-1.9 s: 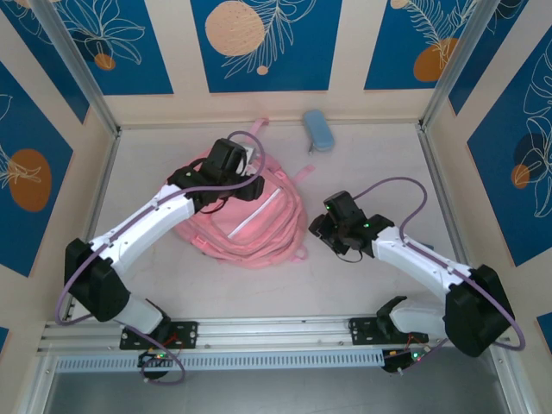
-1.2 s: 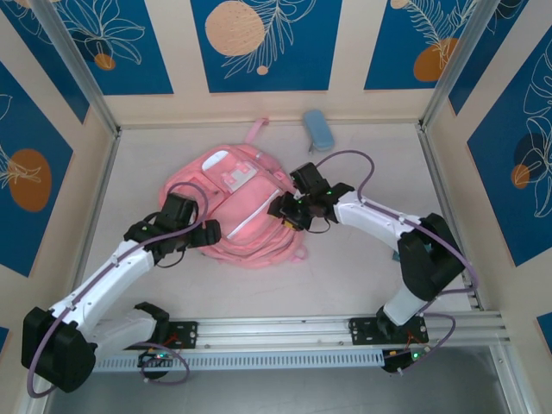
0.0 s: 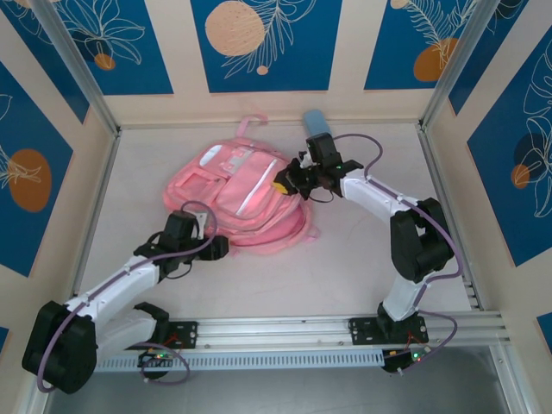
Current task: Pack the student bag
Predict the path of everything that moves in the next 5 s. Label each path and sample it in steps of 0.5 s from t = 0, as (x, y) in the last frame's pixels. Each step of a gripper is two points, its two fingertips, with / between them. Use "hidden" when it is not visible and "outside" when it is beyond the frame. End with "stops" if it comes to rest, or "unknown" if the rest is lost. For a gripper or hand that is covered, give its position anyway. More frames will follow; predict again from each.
robot's left gripper: (208, 244)/(225, 244) (217, 245)/(227, 246) (223, 239)/(229, 240) (226, 238)/(226, 238) (234, 243)/(234, 243) (255, 247)/(255, 247) (263, 242)/(270, 246) (249, 236)/(268, 242) (237, 215)/(259, 224) (259, 209)/(274, 220) (265, 211)/(275, 219)
robot's right gripper: (274, 183)/(275, 184) (273, 177)/(273, 178) (273, 175)/(274, 176) (274, 174)/(275, 175) (274, 174)/(274, 175) (267, 179)/(267, 180) (270, 185)/(271, 185) (277, 192)/(277, 193) (296, 188)/(312, 199) (319, 201)/(338, 213) (324, 205)/(345, 220)

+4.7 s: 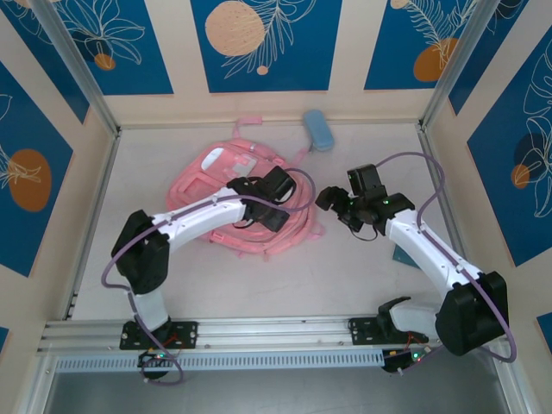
pink backpack: (240, 196) (241, 195) (242, 194) (245, 192) (247, 191) (250, 191) (251, 191) (247, 194) (239, 198) (224, 195) (223, 195)
robot's left gripper: (263, 209)/(278, 220) (270, 214)/(273, 216) (265, 196)/(265, 196) (261, 185)/(261, 185) (261, 183)/(261, 183) (261, 183)/(261, 183) (267, 189)/(267, 189) (265, 196)/(265, 196) (215, 198)/(236, 201) (200, 238)/(215, 232) (202, 249)/(216, 239)
robot's right gripper: (322, 202)/(342, 216) (324, 205)/(345, 220) (309, 218)/(329, 222) (274, 246)/(286, 241) (264, 241)/(273, 237) (276, 237)/(276, 237) (303, 232)/(303, 232) (305, 232)/(305, 232) (271, 249)/(271, 249) (236, 248)/(236, 247) (234, 249)/(235, 249)

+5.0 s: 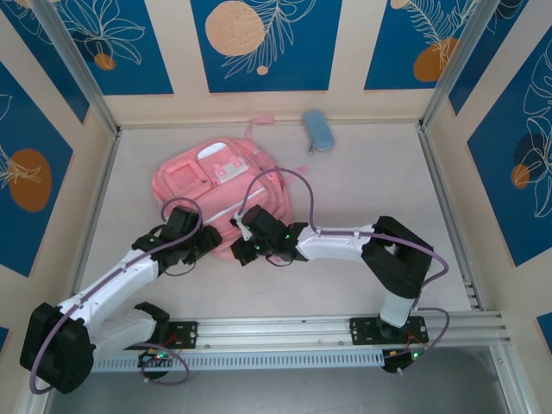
pink backpack: (223, 195) (223, 195) (221, 196) (212, 196) (204, 195) (204, 195) (204, 195) (204, 196) (204, 198) (204, 199) (216, 205)
robot's left gripper: (202, 249)/(216, 239) (212, 241)/(212, 241) (208, 238)/(208, 238) (179, 240)/(190, 234) (168, 244)/(186, 233) (182, 246)/(198, 234) (191, 240)/(191, 240) (187, 241)/(187, 241) (183, 244)/(183, 244) (181, 244)/(189, 240) (185, 233)/(204, 227)
robot's right gripper: (234, 249)/(235, 249) (237, 252)/(237, 252) (270, 237)/(271, 237) (254, 237)/(255, 237) (214, 242)/(215, 242) (212, 243)/(212, 243) (226, 244)/(226, 243) (257, 223)/(257, 223) (266, 205)/(266, 205) (268, 202)/(269, 202) (287, 227)/(287, 227)

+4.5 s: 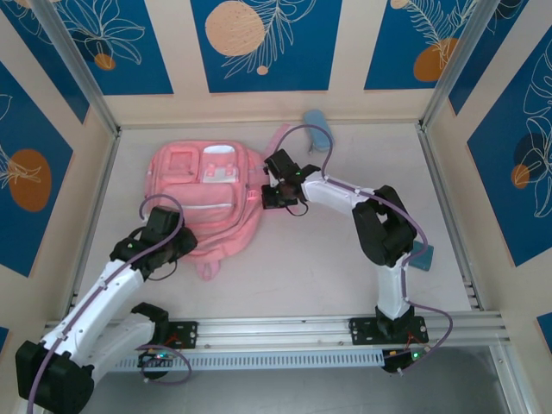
pink backpack: (204, 199) (216, 205) (227, 210) stops
robot's left gripper: (181, 245)/(190, 239) (185, 233)/(204, 227) (221, 218)/(241, 224) (235, 225)/(252, 237) (239, 229)/(251, 240) (240, 221)/(241, 222) (232, 217)/(232, 217) stops
robot's right gripper: (268, 202)/(269, 202) (287, 227)/(288, 227) (291, 208)/(315, 211) (309, 204)/(335, 213) (307, 203)/(333, 213) (302, 206)/(326, 214) (274, 197)/(286, 197) (269, 203)/(276, 201) (269, 204)/(272, 202) (274, 199)/(274, 199) (270, 204)/(275, 201)

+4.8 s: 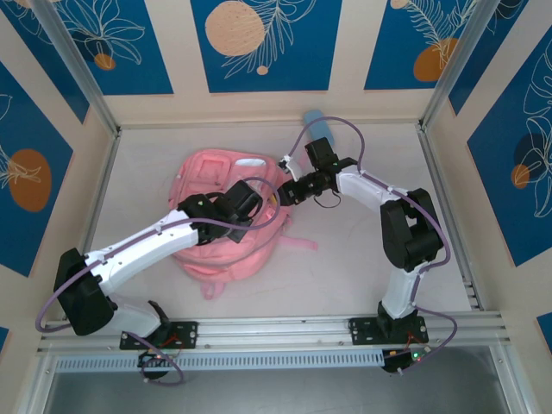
pink backpack: (229, 214) (229, 214) (229, 213) (229, 213) (229, 213) (231, 213) (233, 212) (233, 212) (233, 212) (235, 213) (240, 213)
robot's left gripper: (233, 217)/(233, 218) (233, 217)/(233, 217) (234, 217)/(234, 217) (235, 217)/(235, 217) (234, 217)/(234, 217) (237, 219)/(237, 219) (240, 216)/(240, 216) (240, 217)/(240, 217) (240, 217)/(240, 217) (240, 218)/(240, 218) (246, 219)/(246, 219)
robot's right gripper: (272, 201)/(276, 199) (271, 208)/(275, 206) (271, 209)/(272, 207) (276, 203)/(277, 202) (275, 203)/(275, 202) (264, 229)/(264, 229) (272, 226)/(278, 225) (271, 211)/(283, 208) (262, 198)/(274, 197) (267, 201)/(268, 201) (268, 214)/(269, 214)

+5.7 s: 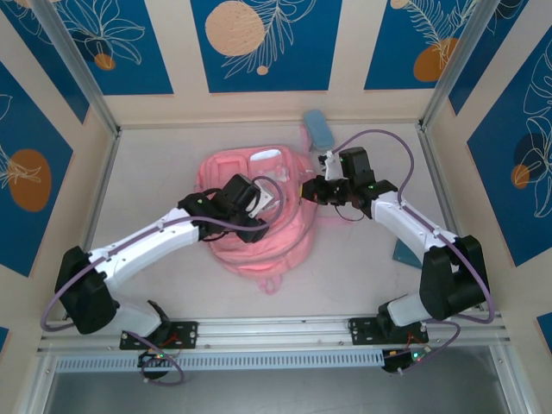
pink backpack: (257, 210) (257, 210) (257, 210) (256, 211) (257, 209) (257, 209) (256, 209) (248, 209) (241, 208) stops
robot's left gripper: (247, 215)/(261, 227) (259, 221)/(260, 222) (260, 218)/(260, 218) (258, 219)/(258, 219) (259, 213)/(259, 213) (258, 214)/(258, 214) (257, 214)/(257, 214) (243, 213)/(251, 217) (235, 228)/(250, 231) (246, 239)/(254, 239) (250, 239)/(250, 239)
robot's right gripper: (300, 191)/(301, 191) (301, 191)/(301, 191) (293, 209)/(293, 209) (274, 222)/(275, 222) (288, 209)/(300, 214) (287, 205)/(296, 213) (286, 201)/(297, 209) (268, 205)/(277, 215) (255, 207)/(263, 215) stops

